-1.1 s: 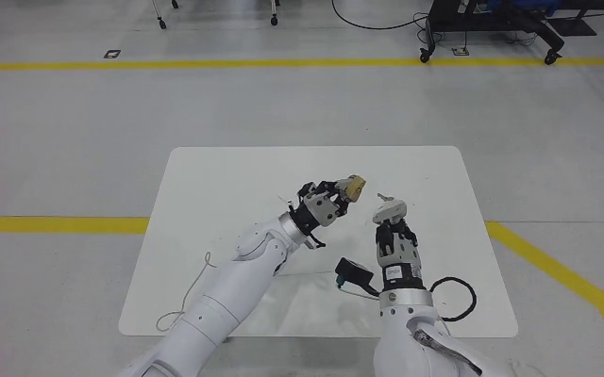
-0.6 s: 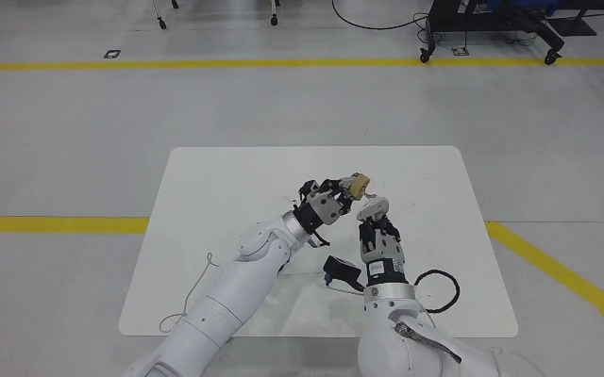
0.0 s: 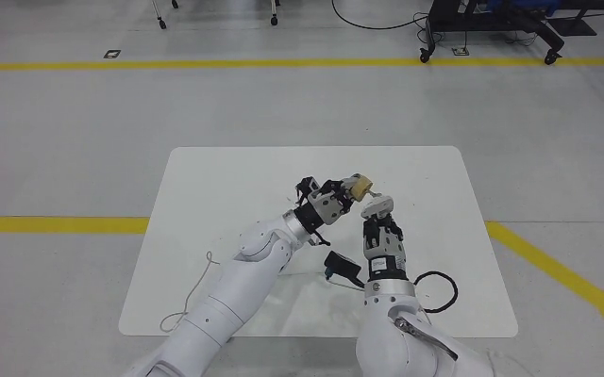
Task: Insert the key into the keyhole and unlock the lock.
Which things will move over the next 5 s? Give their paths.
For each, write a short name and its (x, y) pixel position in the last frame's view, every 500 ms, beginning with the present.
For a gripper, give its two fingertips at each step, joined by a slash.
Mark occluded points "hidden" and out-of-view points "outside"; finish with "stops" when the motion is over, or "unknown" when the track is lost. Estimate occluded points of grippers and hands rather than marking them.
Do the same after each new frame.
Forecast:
brass padlock: (359, 186) (360, 187) (361, 188) (358, 187) (333, 176) (333, 176) (333, 176) (334, 176) (336, 183) (339, 192) (343, 197)
small silver key: (375, 194) (376, 193) (372, 194) (368, 197) (343, 187) (343, 188) (342, 188) (343, 188) (347, 195) (350, 203) (353, 208)
robot's left gripper: (364, 178)/(363, 178) (364, 178)/(364, 177) (364, 179)/(364, 178) (361, 177)/(361, 176) (338, 165)/(338, 164) (338, 165)/(338, 164) (338, 165)/(338, 164) (338, 165)/(338, 164) (340, 174)/(340, 173) (341, 184)/(341, 184) (345, 188)/(345, 188)
robot's right gripper: (380, 198)/(380, 198) (381, 197)/(381, 197) (374, 198)/(373, 198) (375, 209)/(371, 206) (393, 232)/(355, 202) (408, 224)/(400, 180) (379, 220)/(437, 175) (380, 224)/(426, 184) (340, 236)/(375, 194) (339, 222)/(366, 191) (347, 220)/(358, 206)

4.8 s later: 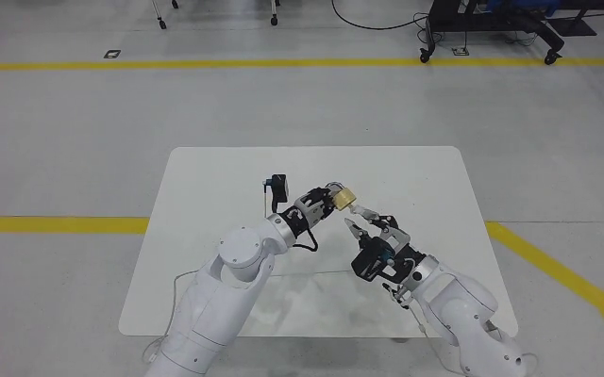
brass padlock: (342, 196) (345, 199) (345, 198) (345, 197) (344, 201) (348, 202) (345, 201) (344, 204) (347, 206) (342, 210) (331, 215)
small silver key: (352, 207) (355, 210) (355, 209) (355, 208) (351, 215) (357, 213) (356, 212) (355, 216) (359, 216) (354, 219) (342, 224)
robot's left gripper: (343, 186)/(343, 186) (348, 190)/(348, 189) (345, 187)/(345, 187) (346, 188)/(346, 188) (348, 190)/(348, 190) (349, 192)/(349, 192) (342, 190)/(342, 189) (340, 192)/(340, 192) (339, 205)/(340, 205) (341, 211)/(341, 211) (327, 212)/(327, 212)
robot's right gripper: (344, 220)/(357, 204) (351, 214)/(352, 213) (350, 216)/(358, 206) (351, 215)/(359, 205) (346, 218)/(347, 217) (354, 216)/(354, 216) (357, 218)/(373, 198) (332, 244)/(374, 193) (342, 221)/(367, 191) (356, 202)/(359, 199) (364, 206)/(410, 170)

